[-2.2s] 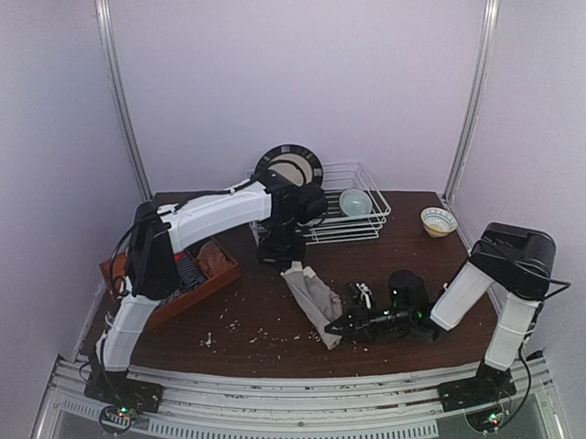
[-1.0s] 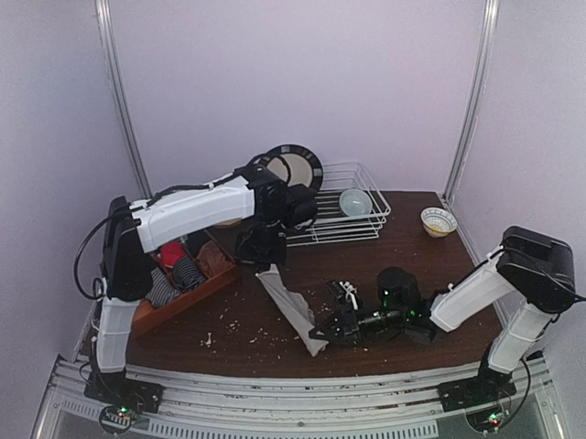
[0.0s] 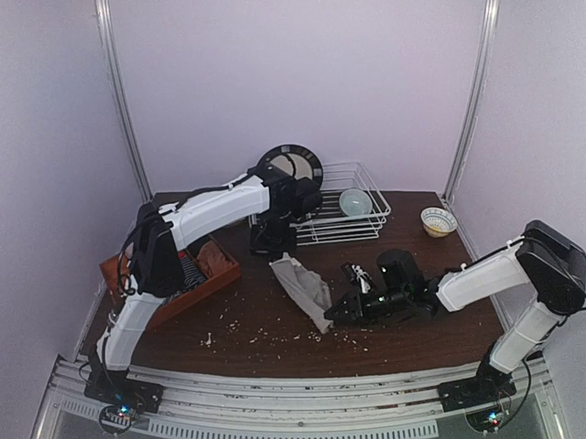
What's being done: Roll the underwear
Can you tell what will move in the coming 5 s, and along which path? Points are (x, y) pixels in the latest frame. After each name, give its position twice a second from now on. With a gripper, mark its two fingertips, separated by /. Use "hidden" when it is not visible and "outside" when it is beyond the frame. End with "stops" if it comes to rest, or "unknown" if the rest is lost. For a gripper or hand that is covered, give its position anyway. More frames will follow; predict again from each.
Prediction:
grey underwear with cream waistband: (304, 289) (298, 294) (294, 293) (296, 305) (298, 319) (302, 318) (308, 311) (309, 310) (305, 312) (305, 316) (308, 321)
left gripper: (275, 261)/(280, 258) (275, 261)/(281, 259) (276, 262)/(281, 260) (272, 270)/(277, 267) (267, 279)/(273, 276) (272, 279)/(278, 276) (285, 274)/(290, 272) (290, 273)/(295, 270) (289, 273)/(294, 270) (295, 277)/(301, 275) (308, 286)/(315, 286)
right gripper: (324, 314)/(327, 318) (312, 319)/(316, 326) (295, 325)/(300, 333) (299, 338)/(305, 345) (305, 352)/(312, 358) (310, 349)/(315, 355) (312, 342)/(316, 347) (314, 335)/(319, 341) (314, 327)/(323, 337) (324, 321)/(333, 333) (343, 317)/(352, 328)

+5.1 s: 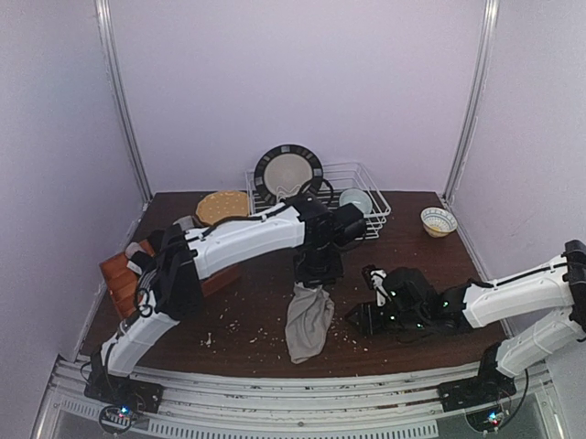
grey underwear with cream waistband: (309, 321) (306, 319) (304, 317) (300, 317) (294, 320) (293, 321) (297, 320) (302, 319) (305, 323) (309, 331) (312, 335)
left gripper: (309, 287)/(316, 287) (269, 287)/(280, 286) (228, 287)/(244, 285) (208, 292)/(227, 289) (204, 300)/(223, 297) (211, 310)/(229, 307) (232, 323)/(248, 314) (254, 337)/(268, 318) (261, 340)/(273, 319) stops
right gripper: (345, 316)/(353, 327) (316, 323)/(325, 335) (286, 330)/(298, 343) (277, 333)/(288, 345) (283, 332)/(293, 343) (292, 325)/(299, 333) (303, 317)/(308, 321) (313, 312)/(318, 316) (310, 311)/(318, 316) (301, 313)/(312, 318) (301, 314)/(315, 321)

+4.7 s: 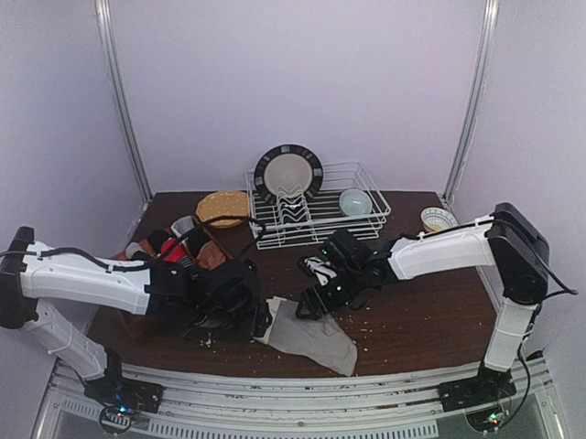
grey underwear with cream waistband: (310, 335) (313, 335) (317, 335) (323, 332) (329, 330) stops
left gripper: (258, 337)/(269, 319) (260, 340)/(271, 325) (264, 343)/(275, 329) (276, 335)/(286, 327) (287, 329)/(295, 325) (287, 330)/(294, 325) (287, 329)/(294, 324) (287, 325)/(293, 321) (285, 324)/(292, 321) (285, 320)/(292, 316) (285, 314)/(292, 309)
right gripper: (296, 314)/(309, 319) (309, 315)/(321, 324) (322, 316)/(334, 328) (327, 320)/(341, 334) (329, 328)/(348, 343) (322, 351)/(345, 364) (323, 344)/(343, 357) (330, 306)/(343, 315) (323, 292)/(333, 298) (328, 292)/(337, 299) (339, 294)/(348, 302)

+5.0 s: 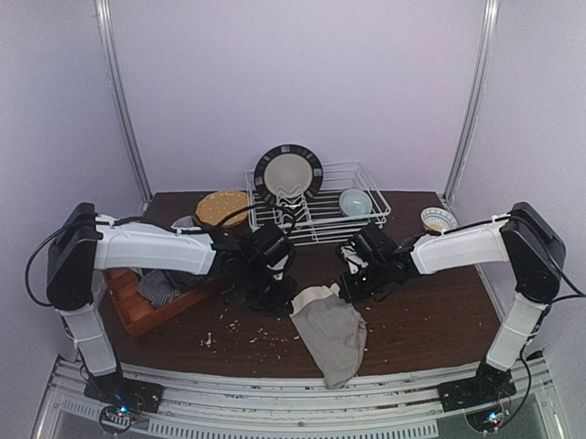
grey underwear with cream waistband: (331, 331) (333, 332) (335, 332) (334, 334) (328, 333) (326, 336) (326, 342) (325, 348) stops
left gripper: (285, 314)/(292, 309) (301, 314)/(309, 311) (311, 313)/(320, 310) (314, 313)/(322, 311) (299, 311)/(308, 308) (284, 320)/(292, 317) (280, 326)/(288, 322) (280, 329)/(287, 325) (258, 337)/(269, 332) (272, 311)/(284, 305) (284, 314)/(297, 309)
right gripper: (340, 294)/(348, 302) (339, 291)/(349, 297) (339, 290)/(350, 295) (329, 292)/(337, 297) (324, 292)/(332, 296) (316, 296)/(323, 301) (302, 309)/(308, 314) (294, 325)/(302, 329) (291, 332)/(300, 336) stops

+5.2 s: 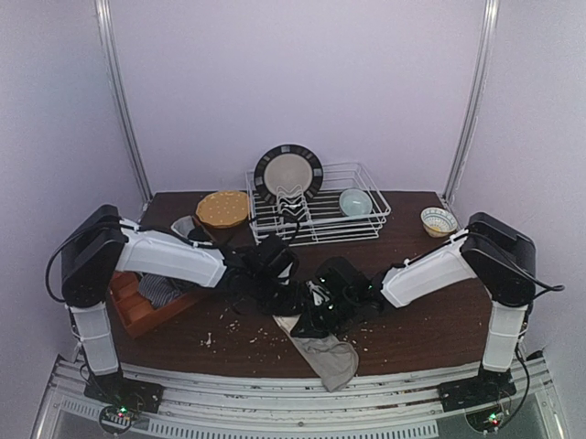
grey underwear with cream waistband: (322, 348) (324, 348) (324, 348) (324, 348) (321, 348) (314, 346) (314, 335) (318, 330) (321, 327) stops
left gripper: (287, 316)/(300, 311) (290, 316)/(301, 312) (290, 316)/(301, 312) (291, 316)/(302, 311) (289, 316)/(301, 311) (281, 321)/(293, 315) (274, 334)/(284, 329) (274, 344)/(282, 338) (278, 353)/(285, 346) (285, 354)/(293, 346) (292, 355)/(302, 344)
right gripper: (290, 333)/(299, 337) (303, 318)/(313, 324) (321, 331)/(330, 337) (323, 346)/(334, 353) (322, 361)/(335, 366) (330, 365)/(343, 372) (338, 339)/(350, 346) (347, 328)/(357, 336) (358, 320)/(366, 329) (351, 318)/(360, 326) (342, 317)/(352, 324)

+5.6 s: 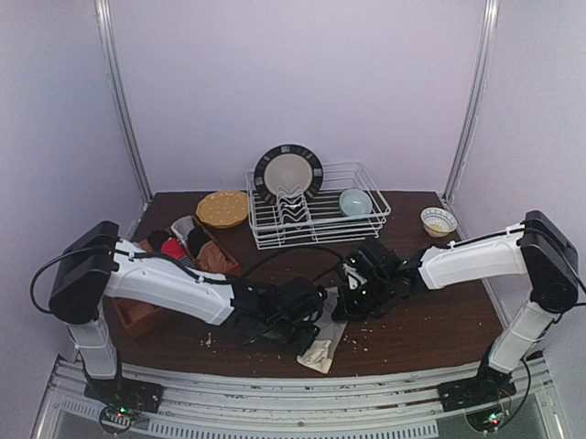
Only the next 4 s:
left gripper: (300, 355)/(311, 343) (305, 354)/(316, 340) (313, 352)/(329, 336) (314, 365)/(329, 352) (312, 366)/(328, 352) (309, 365)/(325, 352) (303, 362)/(323, 350) (287, 345)/(311, 330) (263, 325)/(277, 306)
right gripper: (332, 316)/(342, 321) (344, 322)/(353, 328) (341, 321)/(350, 326) (336, 318)/(345, 323) (333, 305)/(343, 312) (330, 303)/(341, 310) (328, 309)/(338, 316) (321, 316)/(335, 324) (305, 331)/(325, 344)

